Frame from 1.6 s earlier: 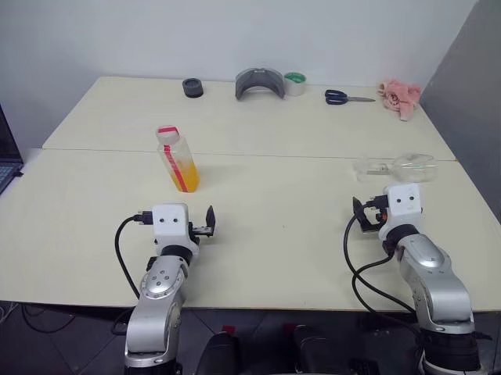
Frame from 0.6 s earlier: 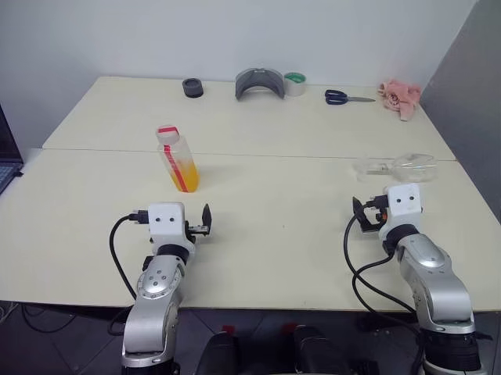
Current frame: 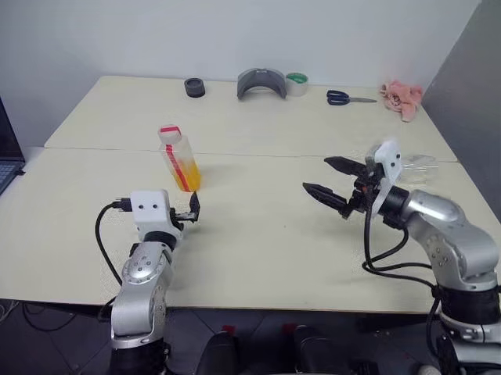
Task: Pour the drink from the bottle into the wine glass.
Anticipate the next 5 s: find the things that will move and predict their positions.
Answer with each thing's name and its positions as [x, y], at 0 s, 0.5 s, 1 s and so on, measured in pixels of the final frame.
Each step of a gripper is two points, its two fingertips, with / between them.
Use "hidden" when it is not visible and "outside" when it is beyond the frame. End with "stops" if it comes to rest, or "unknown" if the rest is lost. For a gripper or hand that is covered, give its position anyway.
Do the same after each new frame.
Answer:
clear bottle of orange drink: [179, 162] [179, 162] [179, 162] [179, 162] [179, 162] [179, 162] [179, 161] [181, 161] [183, 160] [195, 158] [222, 159]
white bottle cap with red stripe: [168, 134] [168, 134] [168, 134] [168, 134] [168, 134] [168, 134] [168, 134] [171, 134] [174, 132] [186, 129] [216, 129]
left gripper: [152, 192]/[195, 191] [151, 183]/[194, 181] [149, 173]/[193, 172] [149, 162]/[193, 162] [153, 144]/[197, 145] [158, 141]/[201, 143] [160, 138]/[201, 140] [164, 137]/[197, 139] [170, 135]/[194, 137] [182, 133]/[206, 135] [209, 134]/[233, 137]
right gripper: [302, 184]/[323, 159] [295, 184]/[314, 159] [288, 185]/[306, 158] [285, 184]/[303, 158] [284, 184]/[302, 158] [285, 183]/[302, 158] [284, 182]/[302, 157] [284, 181]/[302, 157] [284, 180]/[302, 156] [279, 173]/[298, 149] [268, 157]/[290, 136]

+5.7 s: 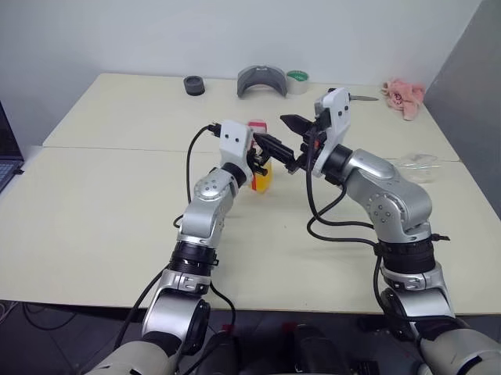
clear bottle of orange drink: [259, 159] [268, 161] [274, 163] [277, 164] [277, 165] [277, 166] [278, 172] [273, 175] stops
white bottle cap with red stripe: [257, 128] [267, 130] [275, 132] [280, 133] [278, 132] [277, 131] [275, 136] [270, 140] [270, 142] stops
left gripper: [248, 135]/[272, 141] [259, 137]/[282, 144] [267, 140]/[290, 147] [273, 140]/[295, 149] [276, 141]/[296, 152] [279, 143]/[296, 156] [284, 148]/[299, 164] [279, 149]/[296, 165] [277, 152]/[294, 167] stops
right gripper: [253, 134]/[279, 117] [256, 133]/[283, 118] [260, 132]/[286, 119] [263, 134]/[285, 118] [271, 139]/[292, 121] [279, 144]/[300, 123] [275, 152]/[293, 128] [266, 146]/[288, 121] [254, 137]/[286, 114] [253, 138]/[282, 119] [254, 140]/[276, 124]

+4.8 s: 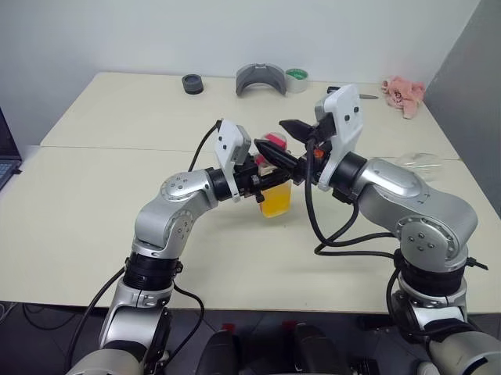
white bottle cap with red stripe: [273, 145] [272, 145] [272, 144] [265, 142] [263, 144] [262, 147] [264, 147] [269, 142] stops
right gripper: [254, 140]/[279, 123] [254, 140]/[272, 127] [256, 142]/[267, 126] [250, 144]/[253, 124] [252, 142]/[264, 121] [258, 140]/[282, 119] [256, 138]/[289, 116] [247, 143]/[279, 120] [252, 137]/[269, 126] [256, 144]/[266, 128] [258, 146]/[260, 128]

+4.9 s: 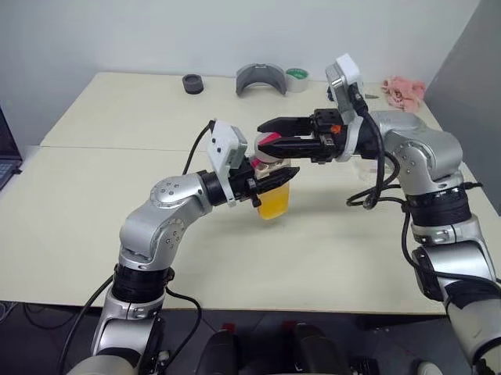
right gripper: [258, 147]/[257, 129] [261, 145]/[271, 122] [264, 143]/[284, 115] [254, 138]/[283, 118] [255, 132]/[274, 118] [253, 135]/[265, 120] [250, 142]/[253, 123] [269, 155]/[271, 118] [262, 155]/[281, 120] [249, 140]/[279, 107] [252, 140]/[283, 106]

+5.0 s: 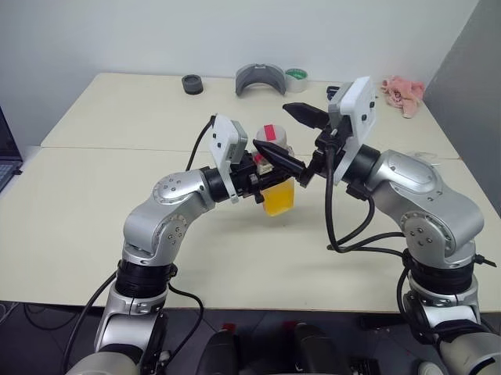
right gripper: [252, 140]/[283, 106] [261, 142]/[290, 107] [274, 140]/[303, 104] [271, 147]/[298, 111] [259, 153]/[284, 117] [260, 153]/[286, 117] [268, 150]/[293, 115] [273, 148]/[298, 114] [269, 148]/[294, 113] [261, 150]/[286, 114] [250, 149]/[275, 114]

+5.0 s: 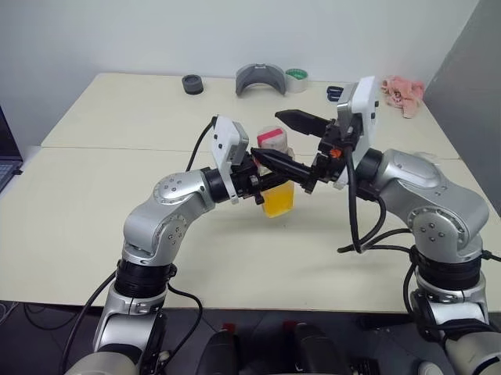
clear bottle of orange drink: [276, 176] [275, 175] [272, 170] [274, 172] [276, 175] [277, 175] [279, 176] [279, 175] [279, 174] [250, 160] [212, 141]
white bottle cap with red stripe: [272, 140] [272, 139] [268, 133] [277, 128] [287, 121] [329, 158] [369, 208] [370, 210] stops
left gripper: [285, 149]/[303, 165] [284, 149]/[302, 165] [281, 145]/[300, 159] [283, 147]/[302, 162] [287, 149]/[305, 165] [288, 150]/[306, 165] [289, 150]/[308, 166] [289, 150]/[308, 165] [290, 149]/[308, 165] [253, 136]/[275, 147] [207, 116]/[233, 121]
right gripper: [250, 149]/[275, 114] [255, 138]/[267, 119] [250, 130]/[263, 112] [259, 124]/[271, 106] [269, 117]/[282, 99] [313, 154]/[332, 144] [355, 205]/[380, 202] [355, 201]/[385, 197] [351, 185]/[388, 178] [312, 183]/[337, 159] [275, 179]/[290, 141]

